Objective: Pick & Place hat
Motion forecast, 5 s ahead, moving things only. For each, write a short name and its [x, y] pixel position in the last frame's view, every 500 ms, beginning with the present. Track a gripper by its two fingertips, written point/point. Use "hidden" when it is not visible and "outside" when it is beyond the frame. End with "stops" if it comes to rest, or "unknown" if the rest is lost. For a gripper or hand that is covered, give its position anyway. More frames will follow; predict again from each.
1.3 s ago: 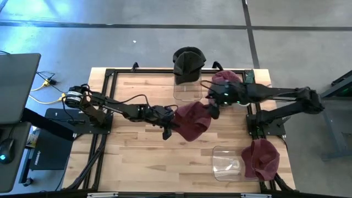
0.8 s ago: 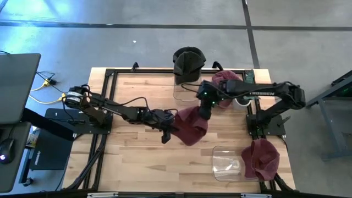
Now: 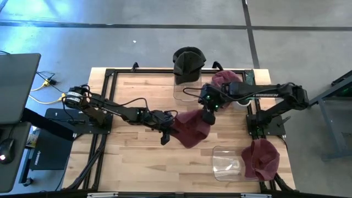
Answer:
maroon cap: [190, 128] [203, 132] [215, 136] [227, 140] [243, 157] [246, 158] [252, 158] [255, 158] stops
robot's left gripper: [179, 132]/[179, 132] [179, 132]/[179, 132] [173, 132]/[174, 139] [171, 129]/[173, 137] [174, 130]/[176, 139] [176, 131]/[177, 140] [176, 134]/[177, 143] stops
robot's right gripper: [201, 117]/[203, 109] [197, 115]/[197, 114] [202, 122]/[203, 122] [227, 132]/[228, 132] [235, 159]/[236, 159] [247, 158]/[248, 158] [261, 157]/[262, 156] [270, 156]/[277, 153] [270, 157]/[279, 154] [270, 153]/[274, 152] [261, 151]/[262, 151]

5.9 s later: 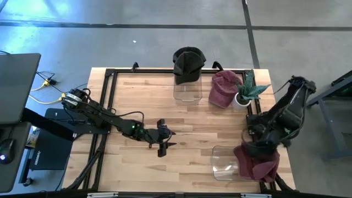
robot's left gripper: [176, 135]/[177, 144] [176, 135]/[176, 144] [176, 135]/[177, 144] [176, 136]/[176, 144] [176, 136]/[176, 144] [176, 136]/[177, 144] [176, 135]/[177, 144] [176, 135]/[177, 144] [174, 140]/[174, 150] [171, 140]/[171, 150] [171, 141]/[171, 151]
robot's right gripper: [262, 157]/[262, 157] [262, 146]/[262, 146] [252, 151]/[252, 151] [264, 173]/[264, 173] [259, 171]/[259, 171] [256, 151]/[256, 151] [247, 154]/[247, 154] [203, 142]/[203, 141] [201, 121]/[202, 115] [208, 113]/[208, 106] [217, 103]/[218, 96]

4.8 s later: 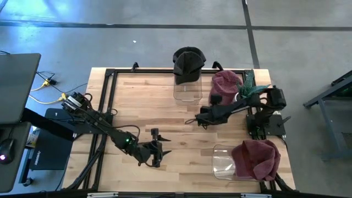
maroon cap: [225, 89] [225, 87] [224, 89] [217, 87] [209, 77] [197, 85] [184, 97] [174, 106] [169, 110] [169, 108] [169, 106]
robot's left gripper: [171, 141]/[171, 151] [171, 142]/[171, 151] [172, 140]/[172, 150] [173, 141]/[173, 151] [173, 141]/[173, 150] [175, 140]/[176, 150] [174, 145]/[173, 155] [174, 133]/[177, 143] [178, 114]/[181, 124] [184, 111]/[186, 122] [185, 111]/[186, 122]
robot's right gripper: [213, 107]/[214, 100] [219, 98]/[220, 94] [223, 98]/[224, 97] [223, 94]/[223, 94] [223, 83]/[223, 83] [218, 108]/[218, 107] [198, 123]/[198, 123] [200, 108]/[200, 108] [200, 109]/[200, 109] [200, 106]/[200, 106] [199, 105]/[199, 105]

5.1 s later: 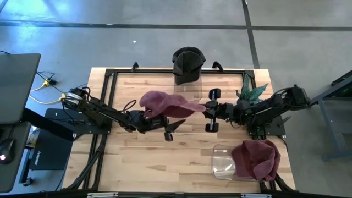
maroon cap: [169, 105] [176, 111] [180, 102] [185, 98] [186, 97] [186, 95] [187, 95] [203, 85] [200, 87] [201, 90] [200, 97]
robot's left gripper: [184, 109]/[186, 120] [183, 111]/[183, 112] [169, 106]/[169, 107] [173, 104]/[173, 104] [178, 107]/[178, 107] [176, 109]/[178, 115] [172, 112]/[176, 119] [175, 105]/[179, 113] [184, 100]/[189, 107] [185, 101]/[186, 101] [179, 105]/[179, 105]
robot's right gripper: [197, 107]/[197, 106] [194, 111]/[194, 108] [194, 110]/[197, 103] [194, 117]/[197, 110] [193, 109]/[194, 107] [192, 110]/[192, 110] [190, 109]/[190, 108] [197, 101]/[197, 101] [195, 102]/[195, 102] [195, 105]/[195, 104] [199, 114]/[201, 110]

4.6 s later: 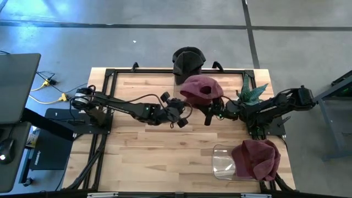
maroon cap: [201, 91] [200, 99] [198, 107] [197, 114] [197, 118] [196, 121] [197, 122] [198, 122] [198, 121] [200, 118] [203, 117]
robot's left gripper: [185, 102]/[185, 102] [178, 105]/[178, 105] [176, 112]/[176, 112] [181, 121]/[181, 121] [184, 129]/[184, 129] [180, 127]/[180, 127] [181, 127]/[181, 127] [181, 127]/[181, 127] [181, 127]/[181, 127] [185, 131]/[185, 131] [187, 127]/[187, 127]
robot's right gripper: [195, 106]/[195, 105] [204, 114]/[206, 110] [212, 107]/[214, 104] [198, 121]/[198, 121] [195, 111]/[195, 111] [198, 120]/[198, 120] [214, 99]/[214, 99] [212, 110]/[214, 103] [205, 98]/[206, 96] [213, 82]/[213, 82] [210, 97]/[210, 97]

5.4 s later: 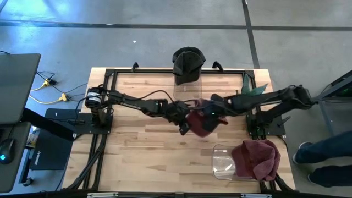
maroon cap: [205, 118] [206, 120] [206, 119] [207, 118] [207, 118] [208, 118] [208, 118] [208, 122] stops
robot's right gripper: [202, 114]/[202, 114] [202, 119]/[203, 115] [208, 115]/[210, 108] [209, 117]/[210, 109] [216, 122]/[216, 113] [216, 131]/[215, 122] [209, 114]/[210, 108] [208, 103]/[208, 102] [214, 108]/[214, 107] [220, 124]/[220, 124] [217, 122]/[217, 122]

